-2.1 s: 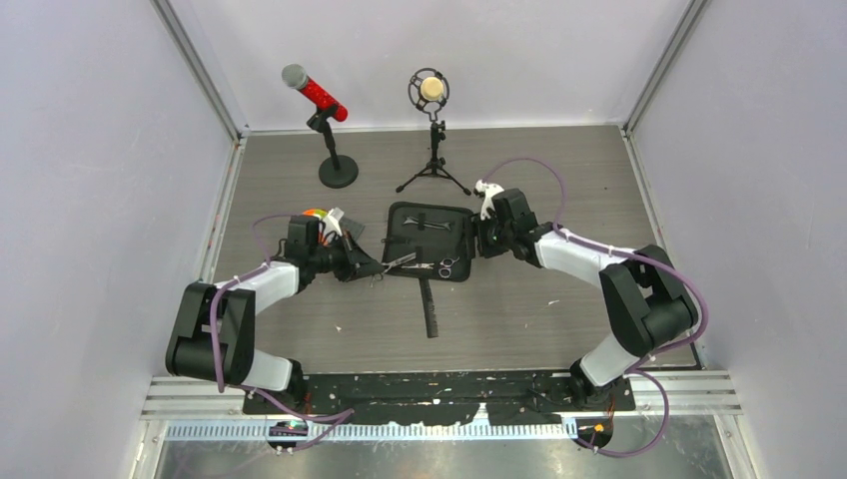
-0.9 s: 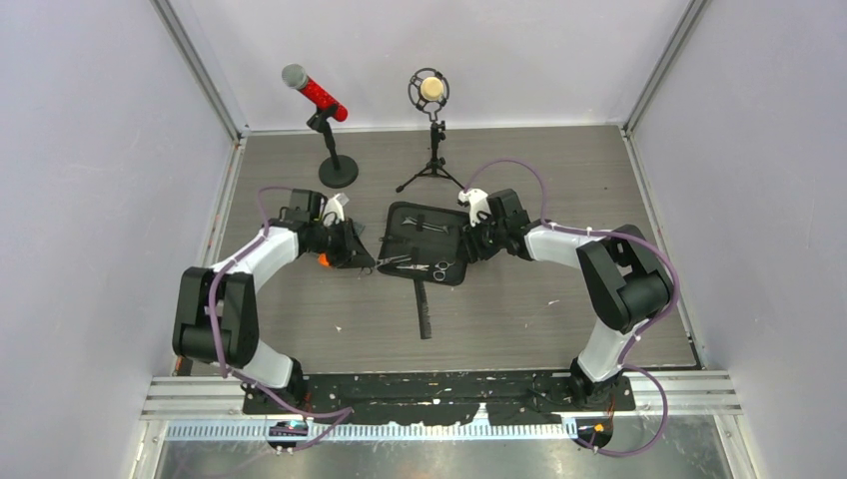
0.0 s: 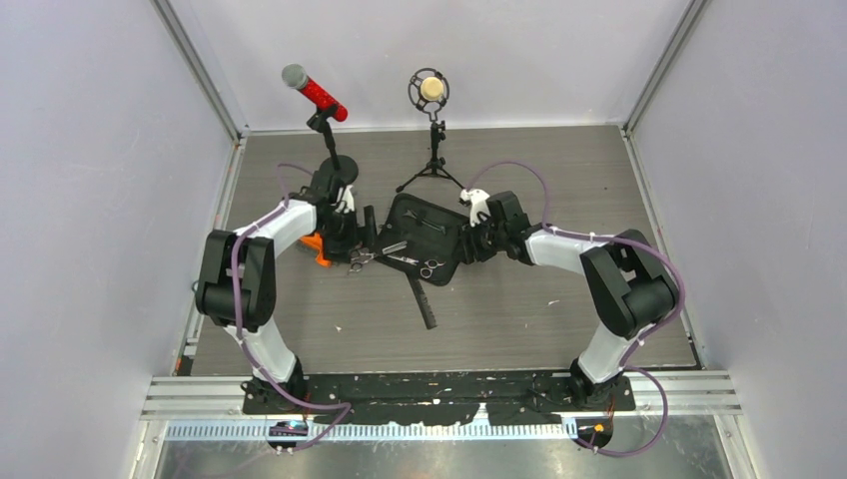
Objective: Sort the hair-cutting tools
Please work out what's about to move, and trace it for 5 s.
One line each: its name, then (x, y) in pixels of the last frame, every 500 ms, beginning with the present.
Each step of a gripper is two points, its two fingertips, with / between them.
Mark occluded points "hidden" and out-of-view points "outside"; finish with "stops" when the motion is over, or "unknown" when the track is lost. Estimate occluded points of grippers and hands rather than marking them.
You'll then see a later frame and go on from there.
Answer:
black open tool case: (421, 239) (421, 239) (421, 239) (423, 244) (438, 268) (441, 273) stops
silver thinning shears: (377, 255) (377, 255) (377, 255) (380, 262) (398, 299) (401, 306) stops
silver cutting scissors: (416, 265) (416, 265) (416, 265) (416, 265) hidden (443, 299) stops
black comb: (422, 300) (422, 300) (422, 300) (428, 305) (460, 331) (466, 336) (466, 336) (466, 336) (466, 336) (467, 337) (472, 340)
thin metal hair clip: (425, 221) (425, 221) hidden hidden hidden hidden (439, 254) (439, 254) hidden hidden hidden
robot's left gripper: (351, 260)/(382, 252) (339, 251)/(374, 244) (309, 280)/(347, 272) (308, 287)/(345, 280) (321, 302)/(354, 292) (347, 309)/(382, 312) (399, 275)/(418, 287) (407, 287)/(416, 297) (417, 288)/(422, 295) (421, 292)/(422, 293) (428, 287)/(433, 303)
robot's right gripper: (456, 256)/(466, 251) (437, 252)/(453, 241) (405, 271)/(411, 262) (409, 275)/(411, 273) (442, 307)/(442, 304) (450, 283)/(464, 263) (485, 249)/(508, 247) (475, 255)/(492, 255) stops

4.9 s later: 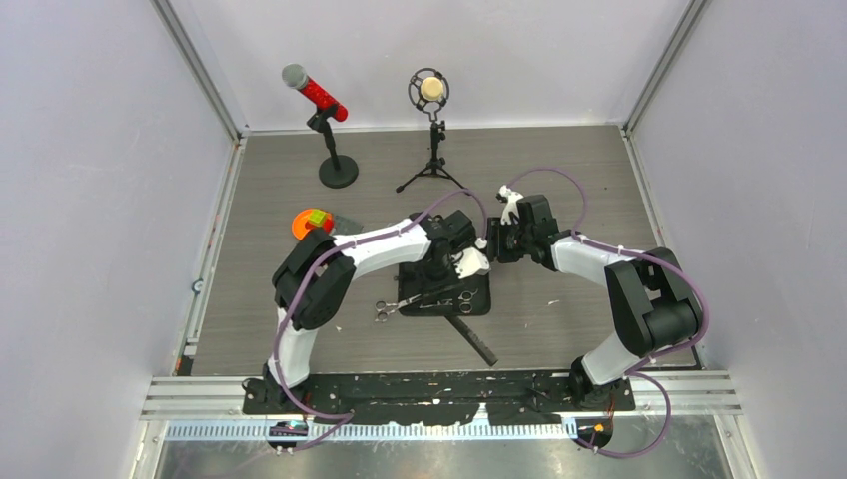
robot's left gripper: (427, 291)/(430, 301) (391, 269)/(418, 295) (347, 307)/(380, 303) (371, 304)/(389, 299) (372, 310)/(383, 307) (376, 314)/(382, 312) (375, 312)/(381, 310) (375, 311)/(381, 309) (380, 309)/(381, 308) (379, 298)/(380, 297) (382, 295)/(383, 295)
robot's right gripper: (476, 257)/(486, 256) (475, 257)/(492, 256) (501, 236)/(530, 235) (515, 230)/(545, 230) (504, 239)/(532, 239) (498, 240)/(525, 240) (491, 246)/(518, 246) (489, 246)/(514, 246) (486, 249)/(511, 249) (477, 263)/(496, 262) (475, 262)/(486, 260)

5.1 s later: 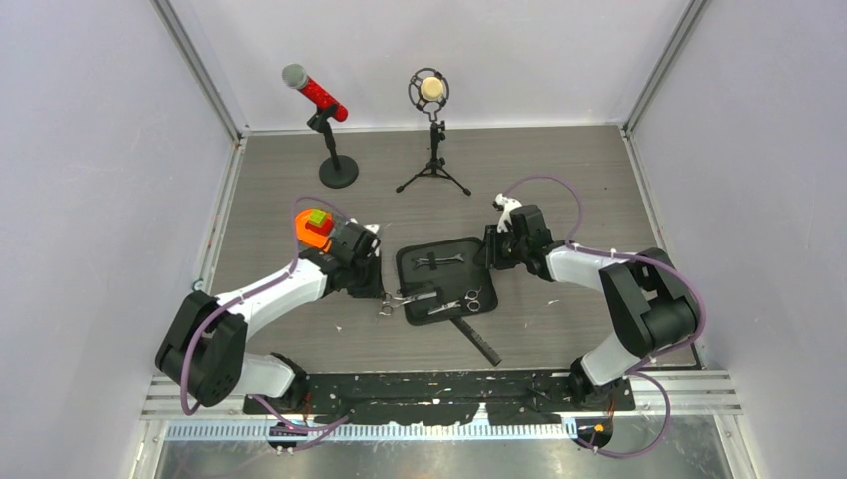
black open tool case: (446, 281) (445, 290) (446, 298) (456, 293) (459, 292) (458, 297) (451, 300) (443, 295) stops
silver thinning shears: (406, 300) (408, 304) (410, 313) (418, 301) (419, 300) (418, 304) (425, 309) (423, 304) stops
silver cutting scissors: (455, 304) (460, 310) (462, 319) (464, 319) (462, 320) (463, 324) (459, 325) (451, 321) (445, 318) stops
black comb: (475, 340) (482, 344) (489, 345) stops
thin metal hair clip: (438, 261) (432, 272) (434, 278) (448, 274) (459, 273) (453, 278) (443, 280) (436, 275) (434, 271) (432, 271) hidden
robot's left gripper: (382, 296)/(383, 296) (385, 296)/(386, 296) (387, 307)/(388, 306) (396, 288)/(397, 287) (396, 288)/(397, 288) (398, 292)/(399, 292) (404, 301)/(405, 301) (404, 288)/(404, 287) (390, 286)/(390, 286) (385, 288)/(394, 282) (386, 262)/(413, 276)
robot's right gripper: (476, 261)/(484, 260) (473, 261)/(475, 260) (477, 268)/(479, 268) (481, 270)/(496, 272) (492, 294)/(510, 295) (501, 300)/(503, 300) (494, 296)/(496, 296) (486, 288)/(488, 289) (484, 292)/(485, 293) (481, 286)/(486, 289) (476, 282)/(503, 286)

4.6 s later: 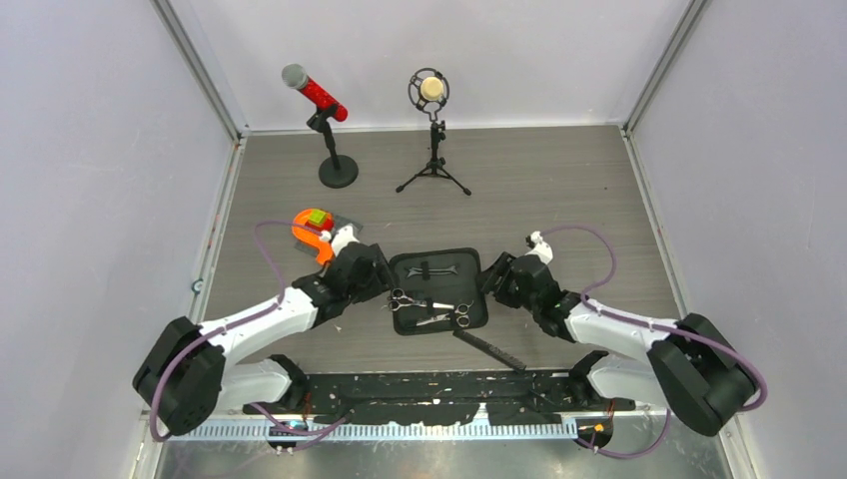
robot's left gripper: (374, 285)/(396, 276) (401, 266)/(421, 288) (409, 291)/(416, 310) (415, 300)/(419, 313) (416, 303)/(418, 307) (418, 299)/(425, 310) (367, 279)/(388, 287) (338, 303)/(357, 301) (352, 311)/(370, 308) (359, 314)/(376, 310) (363, 315)/(380, 311)
robot's right gripper: (476, 280)/(493, 288) (473, 291)/(500, 293) (469, 306)/(493, 306) (466, 305)/(482, 306) (468, 305)/(480, 306) (467, 305)/(479, 306) (490, 269)/(501, 272) (511, 234)/(519, 237) stops

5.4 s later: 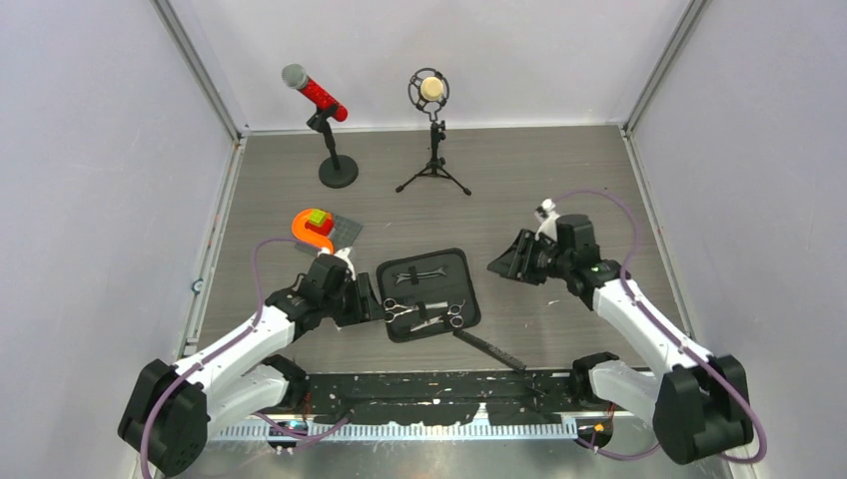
robot's left gripper: (368, 318)/(384, 314) (370, 316)/(385, 313) (371, 317)/(384, 313) (375, 318)/(385, 316) (378, 321)/(387, 318) (384, 321)/(391, 319) (389, 311)/(394, 309) (377, 305)/(383, 303) (376, 318)/(383, 317) (381, 320)/(387, 319) (387, 323)/(389, 322)
robot's right gripper: (491, 270)/(501, 273) (484, 270)/(502, 273) (486, 275)/(494, 277) (477, 285)/(488, 287) (470, 295)/(481, 296) (467, 293)/(478, 295) (468, 271)/(489, 276) (479, 280)/(481, 280) (473, 283)/(481, 285) (469, 296)/(481, 298) (466, 292)/(478, 293)

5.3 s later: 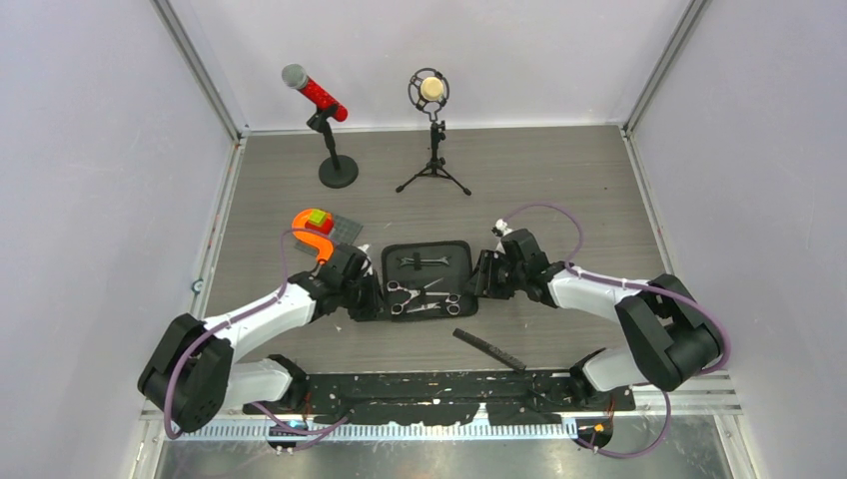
thin metal hair clip: (423, 261) (431, 261) (439, 262) (442, 263) (442, 266) (426, 264) (423, 262) stops
robot's right gripper: (465, 293)/(476, 294) (464, 298)/(476, 298) (470, 303)/(482, 303) (475, 306)/(488, 306) (470, 294)/(483, 293) (447, 265)/(459, 265) (453, 275)/(465, 275) (458, 276)/(480, 277) (465, 284)/(472, 284) (467, 284)/(469, 283) (461, 286)/(463, 286)

